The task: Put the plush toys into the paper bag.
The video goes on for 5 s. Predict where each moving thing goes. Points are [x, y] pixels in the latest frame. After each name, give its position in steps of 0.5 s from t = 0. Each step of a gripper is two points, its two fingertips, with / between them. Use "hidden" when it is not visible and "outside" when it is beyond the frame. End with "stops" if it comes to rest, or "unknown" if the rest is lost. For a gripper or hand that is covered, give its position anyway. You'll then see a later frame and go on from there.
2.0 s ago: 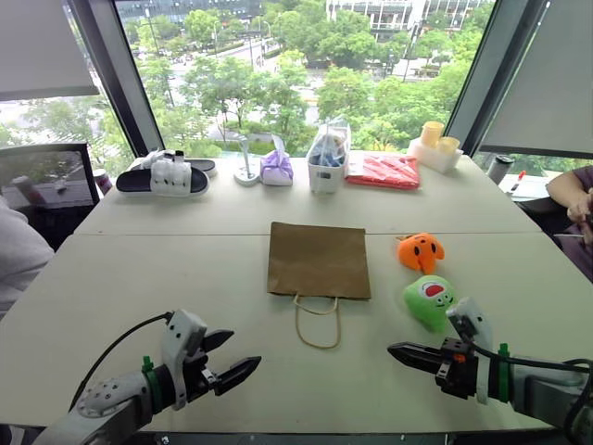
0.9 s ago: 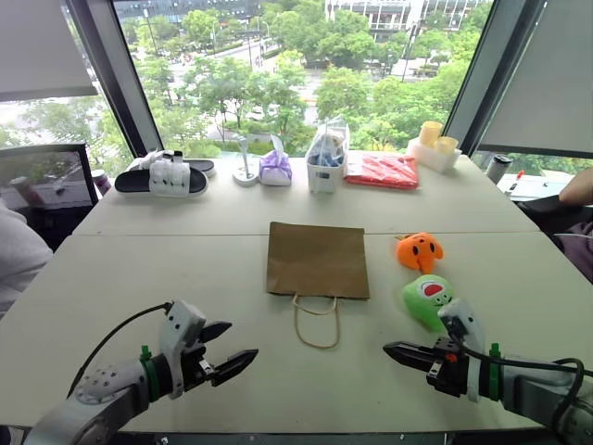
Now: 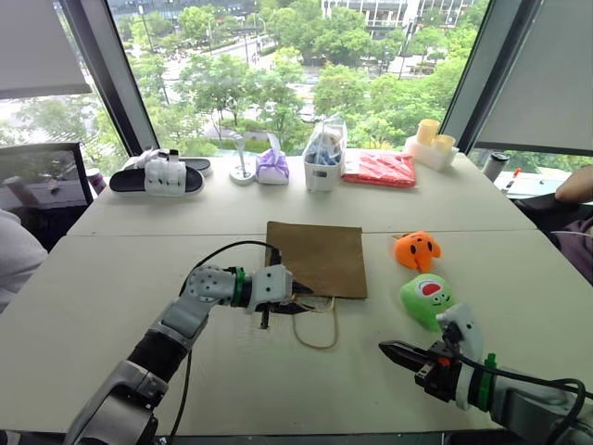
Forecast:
brown paper bag: [316, 261] [325, 252] [335, 246] [328, 256] [322, 262] [318, 269] [316, 268] [315, 263] [317, 268] [318, 271] [319, 273]
green plush toy: [428, 300] [429, 298] [423, 295] [423, 295] [419, 293] [417, 293] [417, 293] [419, 293] [414, 294] [397, 289] [362, 282]
left gripper: [313, 291]/[311, 309] [330, 226]/[332, 229] [342, 231]/[345, 234] [336, 243]/[339, 246] [341, 233]/[344, 235] [359, 216]/[362, 218] [353, 196]/[355, 198] [342, 203]/[345, 205] [345, 216]/[347, 218] [351, 219]/[353, 221] [357, 215]/[359, 217]
right gripper: [378, 346]/[380, 343] [335, 296]/[337, 294] [330, 274]/[333, 273] [346, 286]/[348, 285] [324, 278]/[327, 275] [307, 271]/[317, 265] [305, 271]/[322, 260] [323, 274]/[337, 266] [386, 277]/[411, 266] [386, 293]/[399, 283] [349, 283]/[360, 274]

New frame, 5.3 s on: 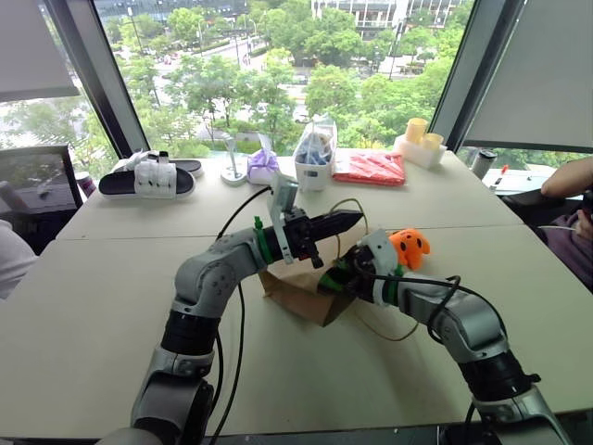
brown paper bag: [320, 274] [321, 273] [322, 274] [323, 273] [322, 270] [321, 269] [318, 264] [317, 264] [319, 265] [333, 259] [345, 254]
green plush toy: [341, 278] [334, 277] [330, 277] [330, 276] [329, 273] [330, 270] [327, 265] [326, 263] [328, 264] hidden hidden
orange plush toy: [406, 248] [406, 248] [406, 247] [405, 246] [397, 260] [373, 276] [345, 266] [344, 264] [345, 265] [352, 254] [352, 241]
left gripper: [360, 212]/[363, 214] [352, 211]/[354, 213] [343, 213]/[346, 215] [339, 214]/[341, 216] [341, 205]/[343, 207] [345, 194]/[348, 196] [336, 184]/[338, 185] [332, 180]/[335, 182] [333, 182]/[336, 184] [329, 175]/[331, 177] [321, 172]/[324, 174]
right gripper: [327, 277]/[336, 268] [362, 255]/[382, 244] [390, 242]/[413, 231] [390, 246]/[403, 236] [385, 255]/[395, 248] [362, 267]/[372, 260] [332, 260]/[347, 249] [377, 284]/[403, 278] [395, 309]/[409, 308] [397, 270]/[399, 268] [400, 216]/[403, 213]

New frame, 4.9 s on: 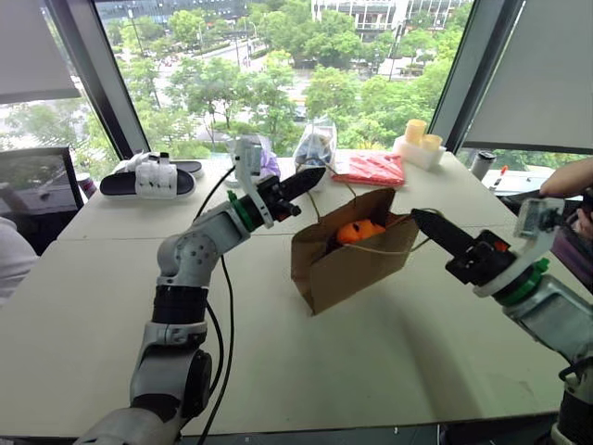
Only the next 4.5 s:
brown paper bag: [350, 251] [338, 258] [337, 258] [337, 258] [338, 256] [341, 254] [356, 247] [370, 267] [367, 272] [372, 273]
orange plush toy: [359, 238] [344, 243] [344, 243] [344, 243] [344, 241] [348, 240] [368, 235] [384, 256] [378, 260] [382, 261]
left gripper: [323, 167]/[326, 169] [307, 181]/[324, 181] [283, 210]/[296, 210] [274, 235]/[284, 241] [287, 244]/[306, 260] [302, 247]/[315, 260] [316, 237]/[319, 240] [335, 247]/[338, 250] [304, 238]/[313, 257] [251, 272]/[274, 287]
right gripper: [410, 211]/[413, 209] [394, 223]/[397, 221] [371, 253]/[375, 251] [344, 273]/[346, 270] [325, 267]/[327, 264] [323, 268]/[325, 266] [343, 292]/[345, 290] [356, 323]/[359, 321] [354, 324]/[357, 323] [370, 329]/[372, 327]

